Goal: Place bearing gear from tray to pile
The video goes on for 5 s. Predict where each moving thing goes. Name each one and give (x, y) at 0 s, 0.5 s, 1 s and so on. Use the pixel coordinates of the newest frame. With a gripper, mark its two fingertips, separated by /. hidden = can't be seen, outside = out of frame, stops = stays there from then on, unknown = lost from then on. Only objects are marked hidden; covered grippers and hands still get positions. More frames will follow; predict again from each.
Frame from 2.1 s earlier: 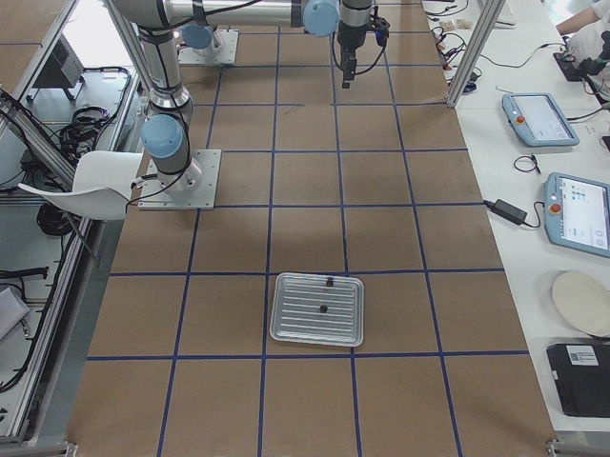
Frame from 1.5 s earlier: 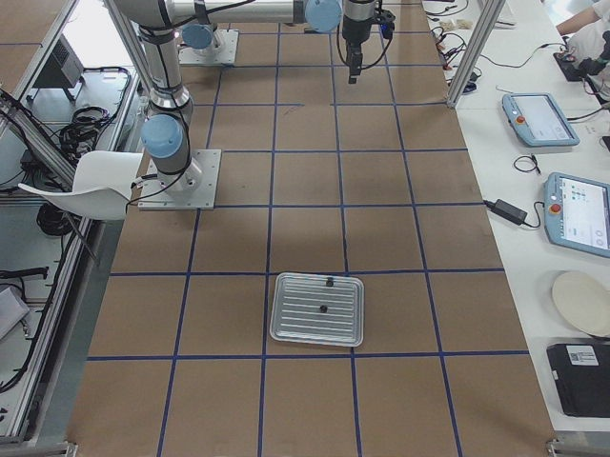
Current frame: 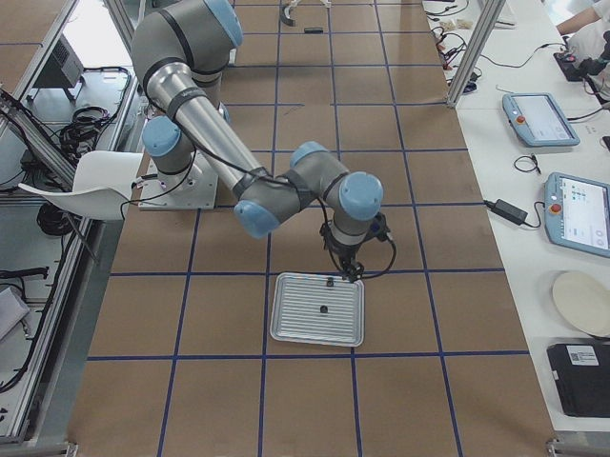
small black bearing gear: (323, 308) hidden hidden hidden hidden hidden (333, 302) (339, 223) (345, 145) (337, 113) (323, 98)
robot's right gripper: (329, 250)/(346, 278) (319, 291)/(330, 321) (315, 294)/(322, 322) (317, 297)/(323, 320) (321, 300)/(326, 321) (322, 306)/(325, 316) (330, 298)/(332, 306) (356, 220)/(359, 226) (349, 136)/(351, 141) (329, 95)/(330, 99) (318, 84)/(319, 91)

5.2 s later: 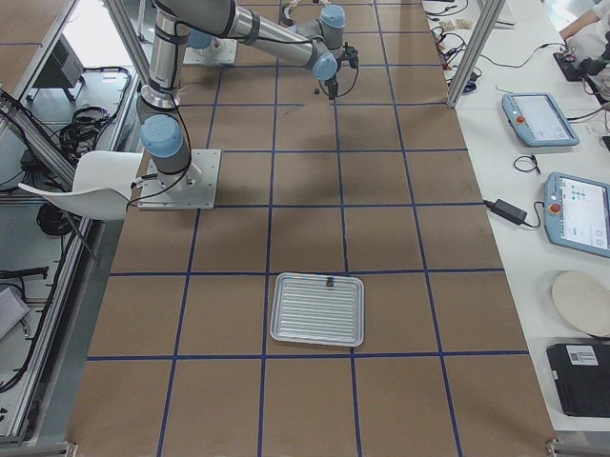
small black bearing gear: (316, 91) (316, 91) (316, 91) (316, 91) (316, 91) (316, 91) (317, 91) (319, 90) (325, 72) (334, 41) hidden
robot's left gripper: outside/(315, 4) (320, 10)/(319, 21) (324, 39)/(323, 52) (324, 64)/(324, 77) (319, 76)/(318, 89) (314, 81)/(313, 92) (314, 84)/(313, 93) (315, 87)/(315, 91) (327, 73)/(326, 76) (335, 37)/(335, 40) (331, 15)/(331, 18)
robot's right gripper: (327, 86)/(330, 99) (350, 125)/(360, 141) (347, 189)/(368, 206) (326, 252)/(351, 269) (314, 286)/(341, 298) (311, 284)/(340, 293) (312, 282)/(341, 290) (316, 283)/(338, 289) (317, 281)/(336, 286) (322, 282)/(331, 285) (329, 270)/(337, 273)

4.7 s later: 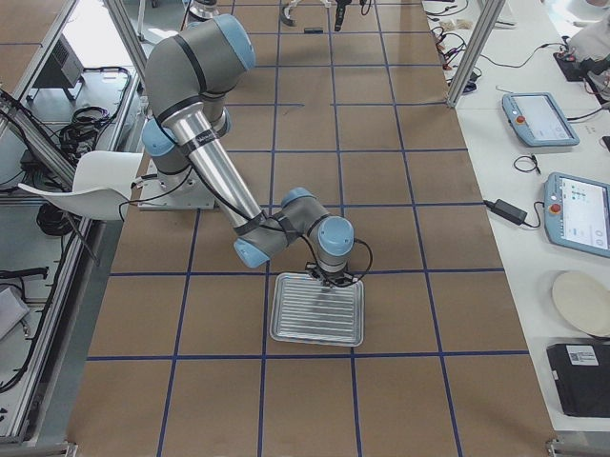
small black bearing gear: hidden hidden (351, 181) (338, 115) (313, 95) (308, 93) stops
robot's left gripper: (335, 27)/(334, 30) (328, 9)/(327, 12) (316, 8)/(315, 11) (310, 12)/(310, 15) (312, 8)/(311, 16) (326, 0)/(324, 12) (335, 11)/(334, 24) (330, 39)/(330, 52) (323, 61)/(324, 75) (317, 76)/(317, 89) (311, 81)/(310, 94)
robot's right gripper: (324, 283)/(331, 285) (335, 253)/(342, 257) (354, 174)/(359, 179) (333, 105)/(336, 109) (310, 88)/(311, 92) (321, 82)/(322, 93) (345, 68)/(345, 86) (344, 66)/(344, 86) (340, 65)/(341, 85) (337, 65)/(340, 83) (334, 57)/(338, 77)

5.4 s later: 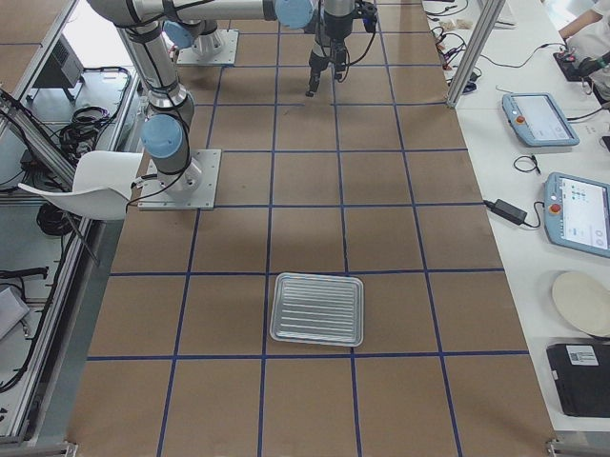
robot's left gripper: (309, 84)/(308, 95) (307, 87)/(307, 95) (309, 88)/(309, 92) (325, 66)/(325, 70) (335, 25)/(335, 28) (329, 2)/(328, 4) outside/(321, 0) (318, 2)/(317, 5) (316, 6)/(316, 9) stops

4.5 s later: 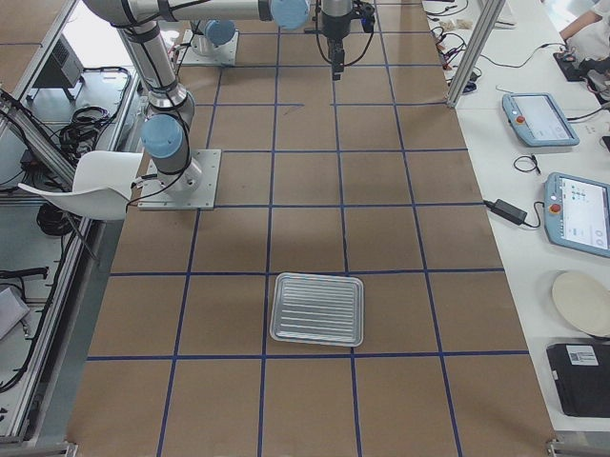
robot's left gripper: (315, 9)/(315, 11) (314, 9)/(314, 11) (314, 10)/(313, 12) (316, 8)/(316, 13) outside/(324, 3) outside outside outside outside outside outside

